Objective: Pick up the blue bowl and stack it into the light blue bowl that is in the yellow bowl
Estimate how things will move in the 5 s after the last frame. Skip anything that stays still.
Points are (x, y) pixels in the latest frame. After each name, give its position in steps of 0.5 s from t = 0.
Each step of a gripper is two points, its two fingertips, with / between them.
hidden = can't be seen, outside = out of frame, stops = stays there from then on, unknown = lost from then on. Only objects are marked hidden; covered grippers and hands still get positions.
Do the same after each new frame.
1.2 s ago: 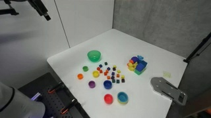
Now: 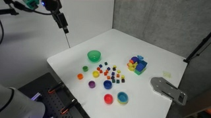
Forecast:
gripper: (67, 33)/(62, 29) (80, 48)/(75, 42) (88, 59)/(84, 52) (89, 60)/(85, 52) (98, 65)/(93, 58) (107, 73)/(100, 66) (112, 81)/(105, 74) (114, 88)/(108, 81) (113, 91)/(107, 85) (111, 89)/(108, 86) (111, 88)/(110, 87)

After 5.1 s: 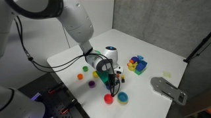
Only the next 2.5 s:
dark blue bowl: (109, 85) (117, 85) (122, 89) (123, 96) (121, 97) (120, 97)
gripper: (111, 88)/(111, 87) (119, 88)/(118, 87) (125, 92)/(125, 91) (127, 98)/(126, 97) (124, 100)/(124, 98) (123, 101)/(122, 96)

